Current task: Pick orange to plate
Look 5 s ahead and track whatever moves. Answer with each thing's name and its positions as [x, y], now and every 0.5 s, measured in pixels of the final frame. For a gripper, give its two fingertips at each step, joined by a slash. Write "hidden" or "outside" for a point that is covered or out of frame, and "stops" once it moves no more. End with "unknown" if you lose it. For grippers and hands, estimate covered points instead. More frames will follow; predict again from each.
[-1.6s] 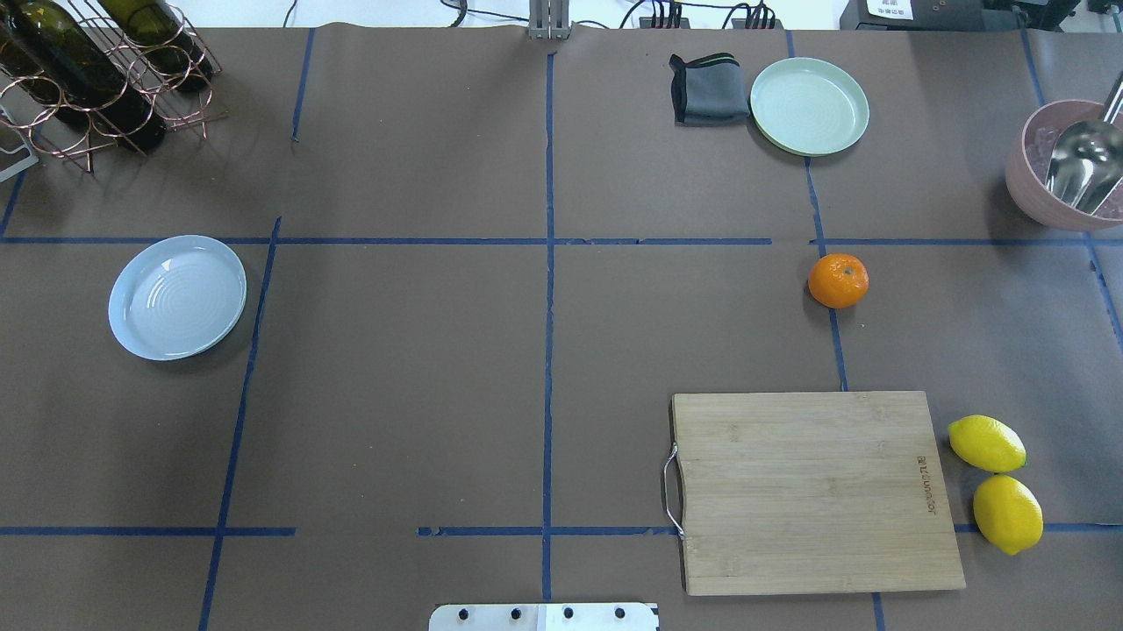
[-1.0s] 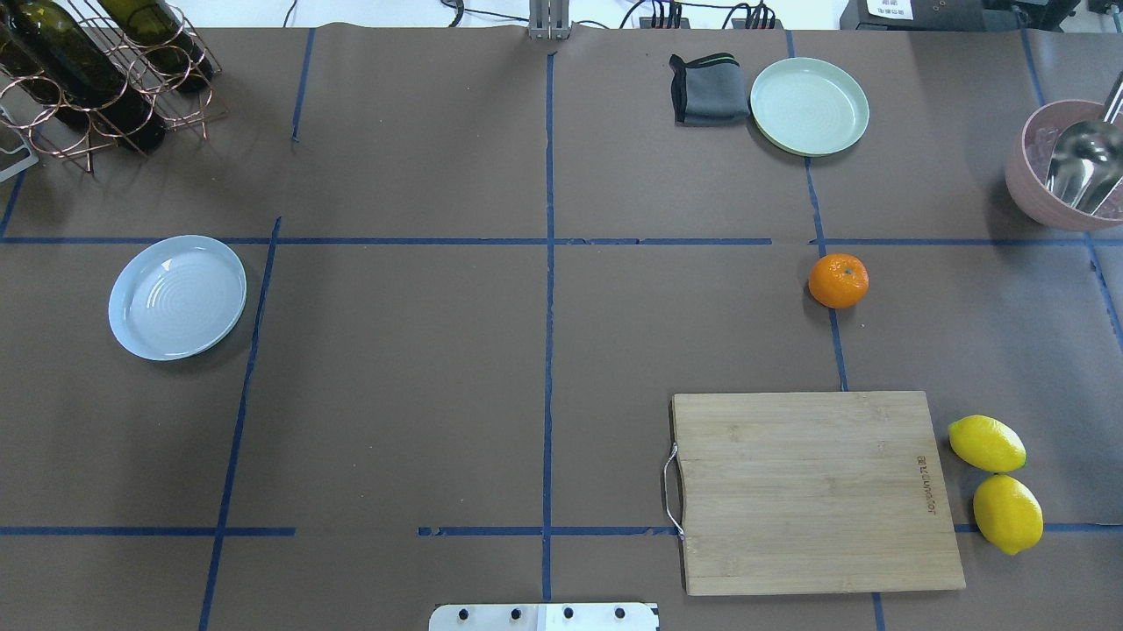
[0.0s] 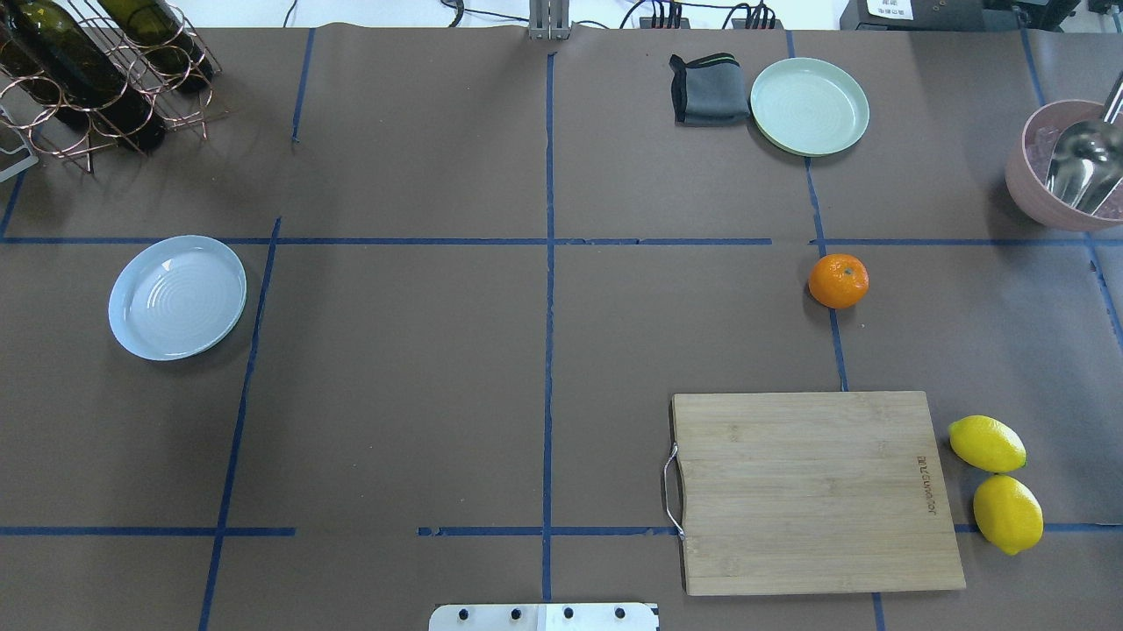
light blue plate: [177, 298] [177, 298] [177, 298] [178, 298] [201, 304] [314, 263] [469, 302] [562, 338] stops
robot's left gripper: outside [50, 286]/[108, 291] [90, 303]/[141, 308] [112, 312]/[137, 315] [138, 308]/[142, 308] [249, 267]/[251, 266] [445, 324]/[447, 324] [499, 343]/[501, 343] [497, 341]/[505, 340] [464, 334]/[514, 325] [441, 327]/[498, 316]
robot's right gripper: outside outside outside outside outside outside outside outside [1095, 283]/outside [947, 285]/[1006, 287] [842, 265]/[901, 265]

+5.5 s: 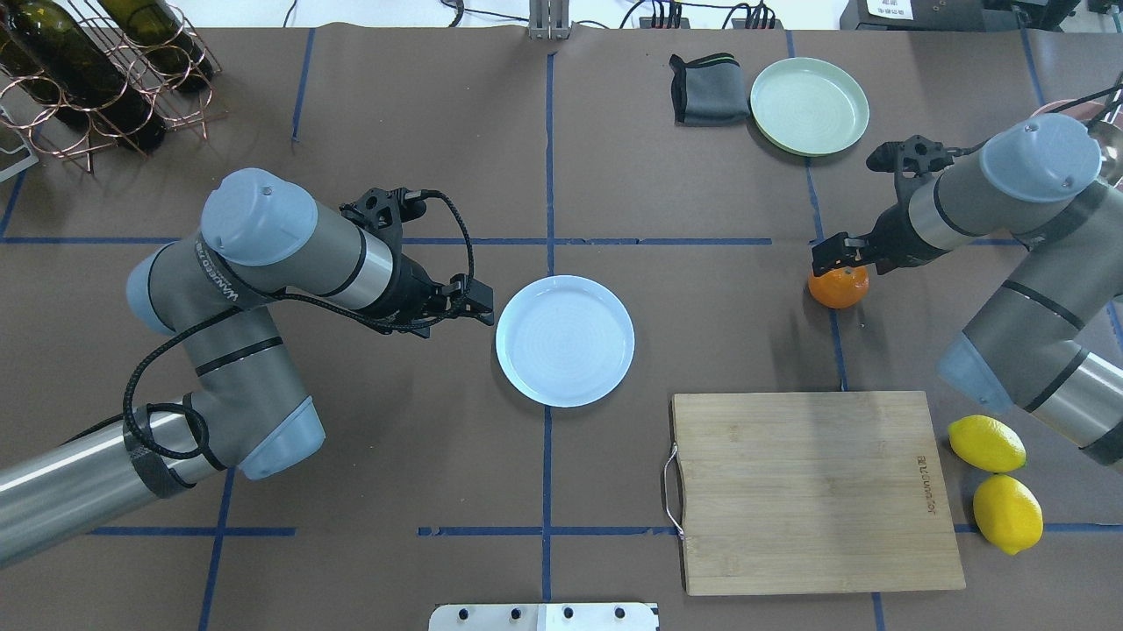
orange: [839, 280] [839, 280] [835, 278] [750, 291] [625, 315] [577, 333] [566, 335] stops
robot's left gripper: [432, 329]/[491, 318] [431, 330]/[489, 319] [431, 327]/[490, 316] [357, 292]/[416, 282] [209, 265]/[267, 270] [177, 258]/[234, 266] [177, 257]/[235, 265] [178, 257]/[235, 264] [169, 256]/[227, 264] [74, 246]/[133, 267] outside
robot's right gripper: [817, 271]/[875, 269] [814, 290]/[872, 287] [808, 290]/[860, 286] [737, 267]/[784, 270] [597, 314]/[647, 322] [547, 345]/[598, 352] [541, 341]/[591, 347] [540, 338]/[591, 345] [538, 331]/[604, 340] [649, 280]/[721, 291] [863, 240]/[933, 235]

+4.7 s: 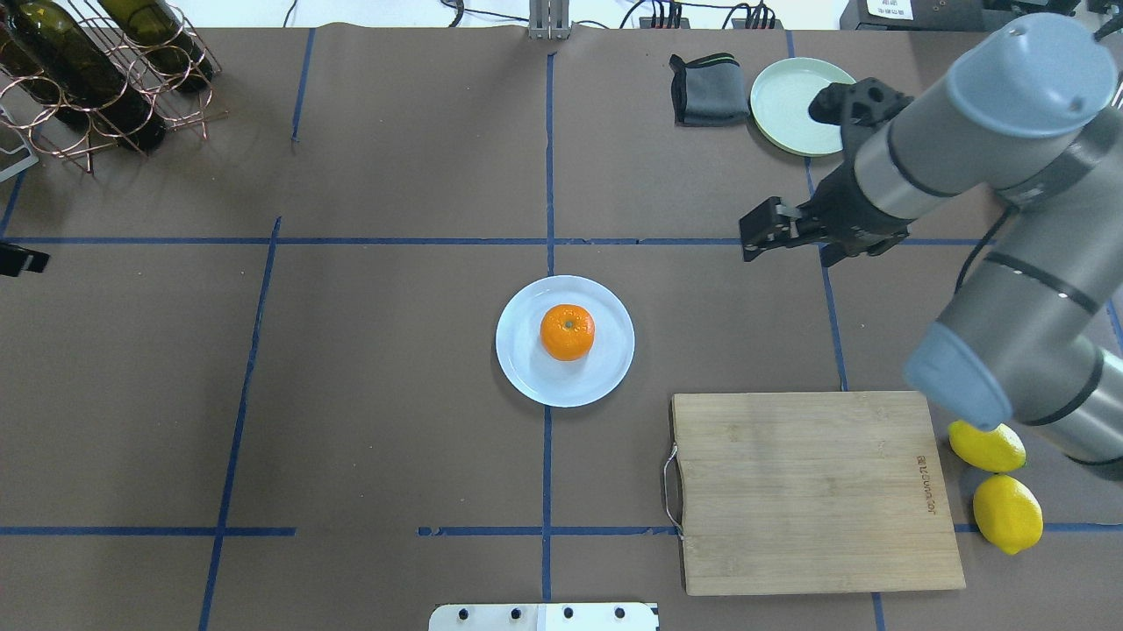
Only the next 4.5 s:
robot's left gripper: outside/[47, 263] outside outside outside outside outside outside stops
robot's right gripper: [746, 255]/[818, 260] [975, 236]/[1044, 222] outside outside outside outside outside outside stops

